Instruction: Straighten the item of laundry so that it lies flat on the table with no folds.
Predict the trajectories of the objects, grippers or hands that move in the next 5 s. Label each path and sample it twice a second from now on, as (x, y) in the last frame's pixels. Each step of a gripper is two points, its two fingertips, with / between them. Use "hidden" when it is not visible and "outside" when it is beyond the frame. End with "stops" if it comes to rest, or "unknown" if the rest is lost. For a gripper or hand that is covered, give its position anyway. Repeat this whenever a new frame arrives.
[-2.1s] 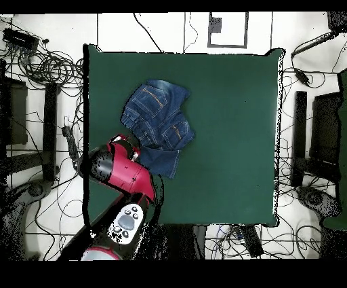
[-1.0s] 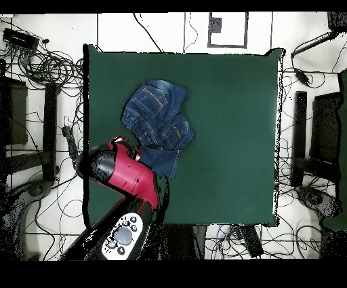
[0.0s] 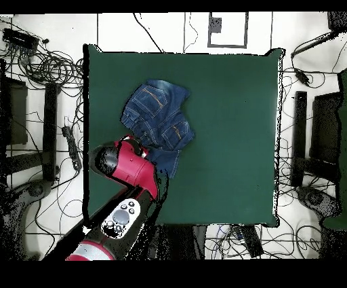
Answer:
gripper: (140, 141)/(147, 148) (144, 138)/(151, 145) (144, 136)/(151, 143) (142, 139)/(149, 146) (144, 138)/(150, 145) (143, 136)/(150, 144) (140, 132)/(147, 140) (136, 129)/(143, 137) (137, 127)/(145, 135) (139, 126)/(146, 134) (143, 126)/(150, 134)

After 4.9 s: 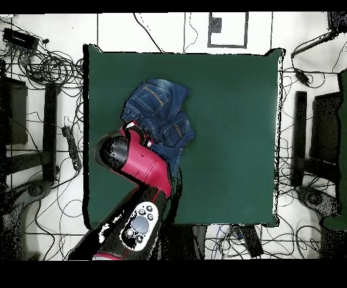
blue denim jeans: (159, 124) (159, 124) (159, 124) (159, 124) (159, 124) (158, 123) (157, 123) (157, 124) (154, 127) (149, 131) (141, 142)
gripper: (142, 126)/(149, 134) (147, 124)/(154, 132) (149, 123)/(157, 131) (150, 122)/(157, 130) (149, 120)/(155, 129) (146, 120)/(152, 128) (149, 122)/(150, 122) (149, 122)/(149, 123) (143, 130)/(143, 130) (137, 136)/(137, 136) (124, 145)/(125, 145)

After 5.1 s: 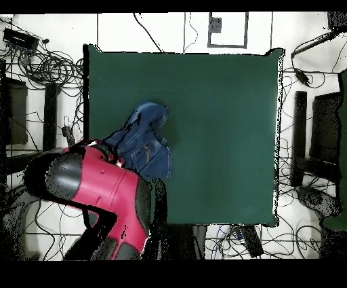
blue denim jeans: (139, 145) (128, 162) (119, 186) (109, 210) (91, 220) (87, 215) (76, 212) (70, 205) (61, 184) (60, 173) (60, 164)
gripper: (118, 150)/(118, 150) (104, 179)/(105, 179) (96, 199)/(97, 200) (77, 230)/(78, 231) (55, 264)/(56, 265) (34, 267)/(35, 269) (15, 260)/(16, 262) (3, 239)/(4, 240) outside outside outside

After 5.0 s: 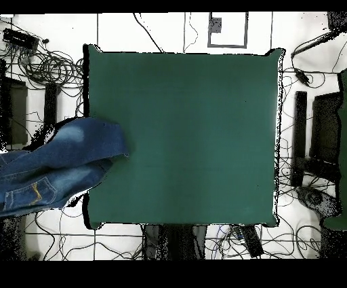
blue denim jeans: (60, 164) (58, 159) (59, 151) (66, 142) (62, 144) (66, 146) (89, 140) (108, 135) (126, 132) (135, 132) (140, 131)
gripper: outside outside outside (5, 144)/(5, 145) outside (15, 152)/(15, 153) (68, 146)/(68, 147) (113, 135)/(113, 136) (149, 131)/(149, 131) (167, 137)/(167, 137) (184, 143)/(184, 143)

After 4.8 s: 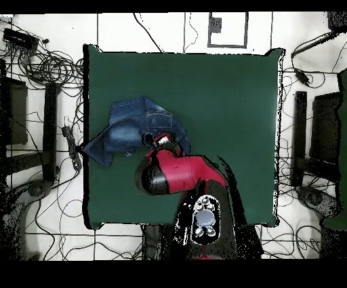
blue denim jeans: (139, 131) (141, 132) (142, 132) (143, 132) (144, 133) (146, 135) (147, 136) (147, 136) (148, 136) (150, 137) (160, 140)
gripper: (176, 138)/(176, 139) (189, 146)/(189, 146) (193, 143)/(193, 143) (196, 142)/(196, 142) (197, 144)/(198, 145) (198, 153)/(198, 153) (197, 153)/(197, 153) (198, 153)/(198, 153) (199, 152)/(200, 153) (205, 152)/(205, 152) (219, 152)/(220, 152)

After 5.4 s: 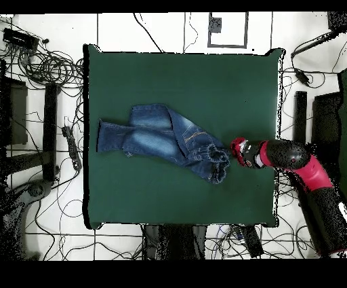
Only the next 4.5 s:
gripper: (225, 151)/(226, 152) (227, 147)/(231, 155) (230, 148)/(233, 156) (263, 146)/(268, 154) (294, 143)/(300, 153) (265, 146)/(274, 155) (234, 151)/(244, 159) (214, 150)/(224, 158) (199, 146)/(208, 154) (187, 145)/(195, 154)

